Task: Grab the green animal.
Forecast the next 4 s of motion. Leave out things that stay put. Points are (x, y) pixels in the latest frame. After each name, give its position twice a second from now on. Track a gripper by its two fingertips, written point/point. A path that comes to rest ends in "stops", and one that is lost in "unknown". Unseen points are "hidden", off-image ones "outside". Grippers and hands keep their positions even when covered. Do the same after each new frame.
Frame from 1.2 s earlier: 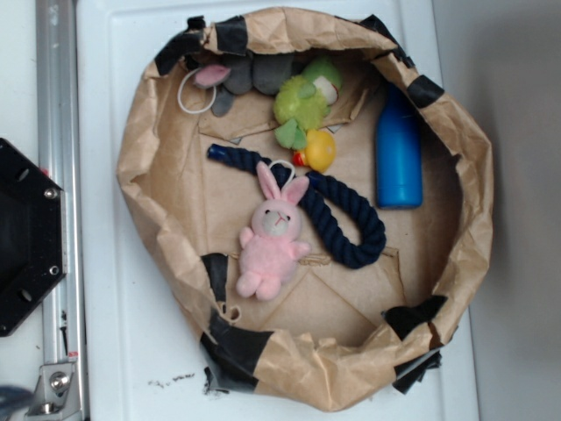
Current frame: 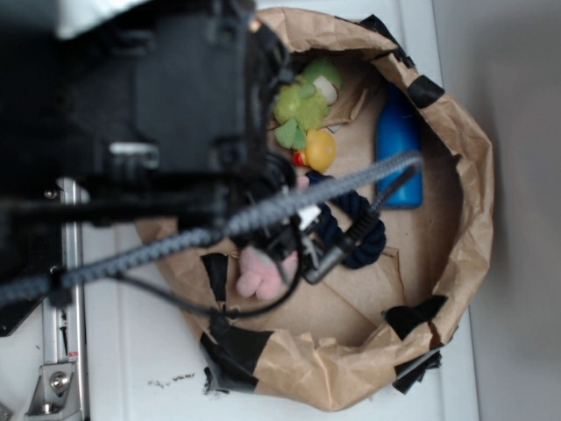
green plush animal: (307, 102) (307, 102) (307, 102) hidden hidden hidden (319, 88) hidden (349, 167)
yellow rubber duck: (316, 150) hidden hidden hidden (316, 152) (311, 148) (303, 141) (304, 139) hidden
robot's right gripper: (183, 113)/(273, 204) (187, 113)/(278, 203) (284, 133)/(361, 183) (270, 102)/(342, 138) (269, 100)/(342, 136) (248, 98)/(298, 123) (289, 93)/(311, 105) (336, 121)/(356, 136) (310, 203)/(324, 225)

